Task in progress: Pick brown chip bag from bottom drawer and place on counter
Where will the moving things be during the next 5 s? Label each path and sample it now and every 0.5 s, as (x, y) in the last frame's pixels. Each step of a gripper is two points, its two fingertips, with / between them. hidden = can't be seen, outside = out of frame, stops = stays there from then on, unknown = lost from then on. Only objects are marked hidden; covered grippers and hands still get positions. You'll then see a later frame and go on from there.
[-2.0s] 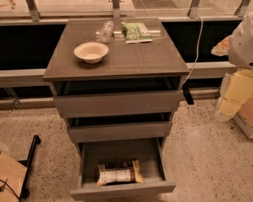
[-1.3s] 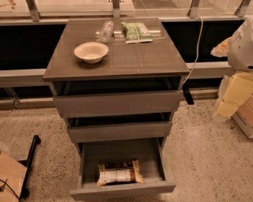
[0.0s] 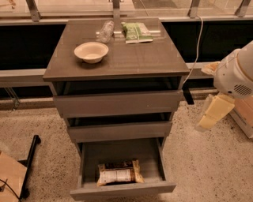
robot gripper with yellow fingers: (199, 129)/(202, 69) (179, 146)/(186, 94) (166, 156)/(177, 113) (160, 161)/(172, 120) (152, 166)/(165, 131) (146, 170)/(158, 140) (144, 171)/(156, 144) (141, 171)/(152, 147) (137, 170)/(147, 152) (136, 168)/(144, 153) (135, 168)/(143, 154)

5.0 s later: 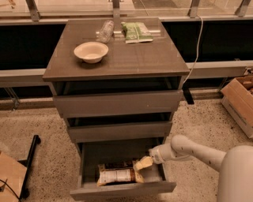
brown chip bag: (119, 173) (119, 173) (119, 173) (119, 173) (119, 173) (118, 173) (116, 174) (117, 173) (122, 171) (129, 168) (139, 161)
robot gripper with yellow fingers: (135, 168)/(143, 154) (131, 168)/(139, 156) (127, 169)/(135, 158) (124, 171)/(132, 160) (125, 175)/(132, 163) (124, 177)/(130, 166) (126, 177)/(128, 170) (127, 174)/(128, 170) (131, 170)/(132, 165) (137, 164)/(138, 159) (146, 157)/(147, 151)

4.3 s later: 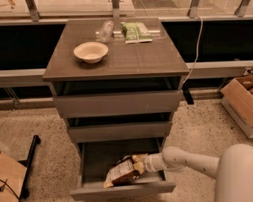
brown chip bag: (126, 170) (135, 164) (145, 157) (155, 142) (166, 109) (176, 75) (174, 45) (177, 43) (178, 36) (168, 33) (151, 36)
robot gripper with yellow fingers: (134, 166)/(135, 162) (143, 159)/(144, 154) (152, 152)/(153, 146) (161, 135)/(163, 128) (171, 98)/(174, 91) (182, 62)/(185, 53) (181, 23)/(185, 13) (183, 21)/(187, 11) (183, 14)/(187, 5) (172, 12)/(176, 4) (155, 17)/(158, 9)

